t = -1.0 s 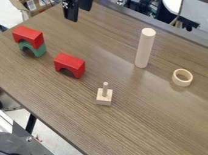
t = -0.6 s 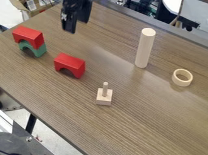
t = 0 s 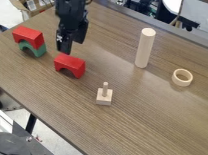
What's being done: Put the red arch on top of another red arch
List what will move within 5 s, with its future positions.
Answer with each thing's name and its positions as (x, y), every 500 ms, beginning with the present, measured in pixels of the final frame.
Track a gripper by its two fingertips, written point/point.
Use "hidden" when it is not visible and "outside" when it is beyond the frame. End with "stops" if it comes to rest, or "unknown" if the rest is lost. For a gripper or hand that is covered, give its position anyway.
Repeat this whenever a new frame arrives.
red arch block: (70, 65) (70, 65) (70, 65) (69, 65) (69, 47) (65, 10) (46, 0) (36, 2) (30, 6) (27, 10) (25, 14)
black robot gripper: (63, 52)/(77, 42) (63, 60)/(77, 49) (64, 67)/(76, 56) (65, 75)/(75, 64) (64, 56)/(71, 48) (59, 18)/(67, 11) (39, 5)/(47, 0) (28, 8)/(37, 2) (22, 13)/(32, 7) (19, 18)/(29, 11) (17, 22)/(28, 15)

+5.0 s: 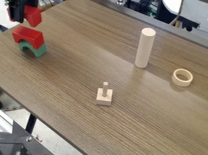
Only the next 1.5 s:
red arch block: (25, 14) (25, 18) (25, 19) (25, 20)
black robot gripper: (17, 22)/(28, 15) (18, 25)/(28, 18) (18, 26)/(28, 20) (18, 27)/(28, 21)

